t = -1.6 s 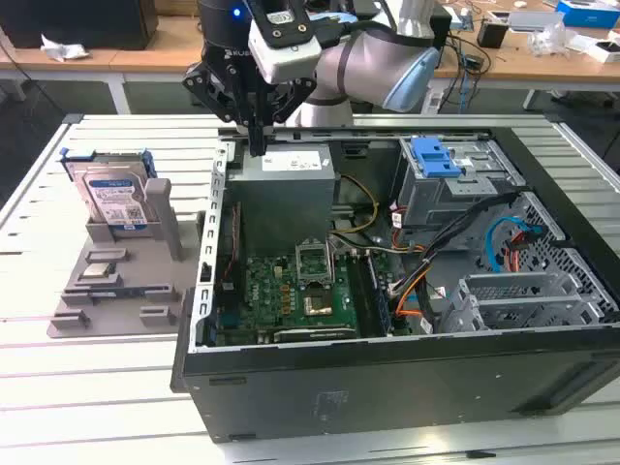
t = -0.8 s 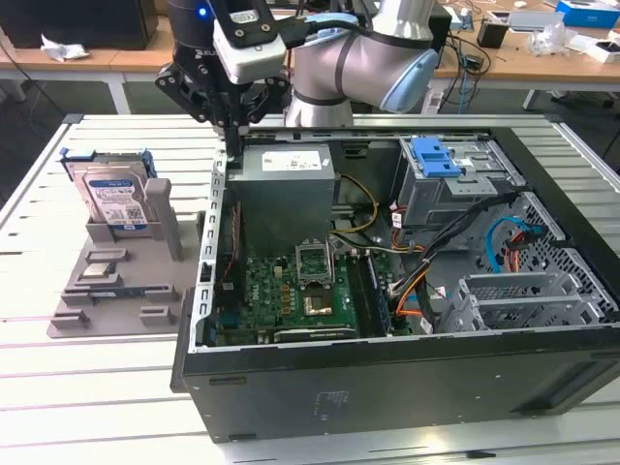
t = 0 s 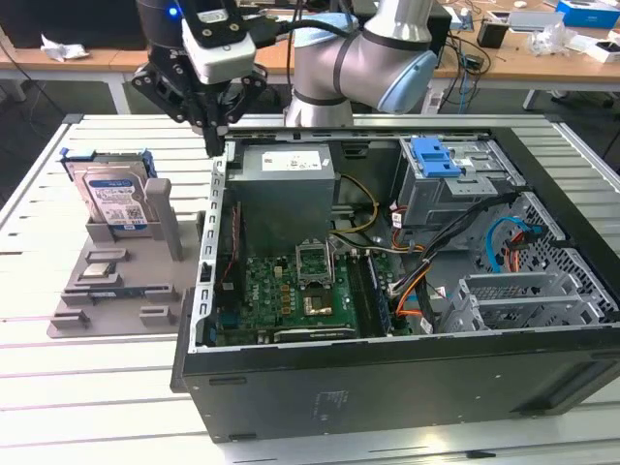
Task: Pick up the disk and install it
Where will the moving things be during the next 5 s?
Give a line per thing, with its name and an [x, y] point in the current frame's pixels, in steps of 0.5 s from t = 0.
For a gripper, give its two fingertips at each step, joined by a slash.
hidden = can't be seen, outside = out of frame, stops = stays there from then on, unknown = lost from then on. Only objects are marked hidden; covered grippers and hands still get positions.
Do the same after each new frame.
gripper: [219, 153]/[218, 153] [189, 153]/[189, 153] [161, 151]/[160, 151] [142, 149]/[142, 149] [115, 149]/[114, 149] [97, 150]/[96, 150] [89, 152]/[88, 152] [88, 150]/[88, 150] [85, 150]/[85, 150] [74, 150]/[73, 150] [71, 150]/[71, 150]

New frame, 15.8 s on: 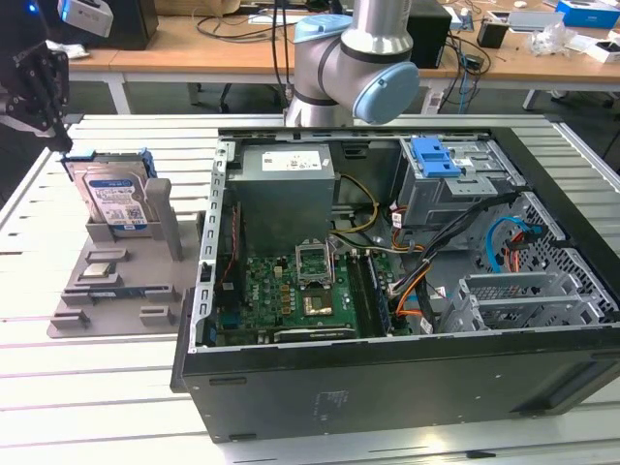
gripper: [63, 150]/[63, 150] [63, 150]/[63, 150] [67, 144]/[58, 156] [71, 136]/[53, 161] [72, 133]/[54, 158] [77, 126]/[60, 150] [82, 127]/[67, 150] [86, 133]/[72, 156] [89, 140]/[75, 164] [93, 149]/[80, 172] [96, 156]/[84, 179]

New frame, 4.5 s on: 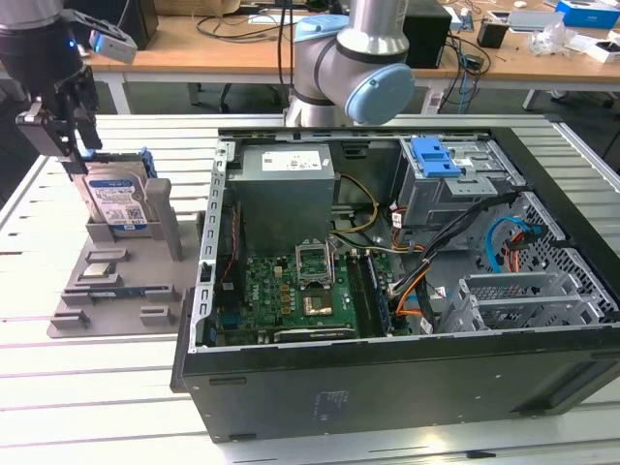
gripper: [93, 149]/[80, 172] [96, 156]/[84, 179] [100, 161]/[88, 184] [107, 168]/[96, 191] [108, 172]/[98, 195] [109, 172]/[98, 195] [108, 176]/[100, 193] [108, 178]/[102, 191] [108, 178]/[102, 191] [108, 178]/[102, 190] [106, 173]/[100, 185]

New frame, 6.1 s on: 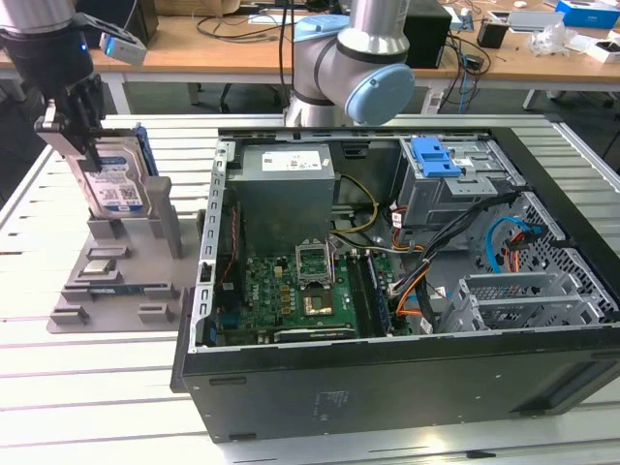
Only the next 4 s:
hard disk in blue caddy: [112, 172] [110, 166] [109, 160] [107, 154] [105, 146] [102, 139] [99, 131] [96, 123] [94, 115]
gripper: [99, 158]/[93, 170] [97, 151]/[90, 163] [94, 146]/[88, 158] [92, 139]/[85, 151] [88, 131]/[82, 143] [85, 123]/[78, 135] [82, 114]/[74, 126] [78, 105]/[71, 117] [75, 96]/[67, 108]

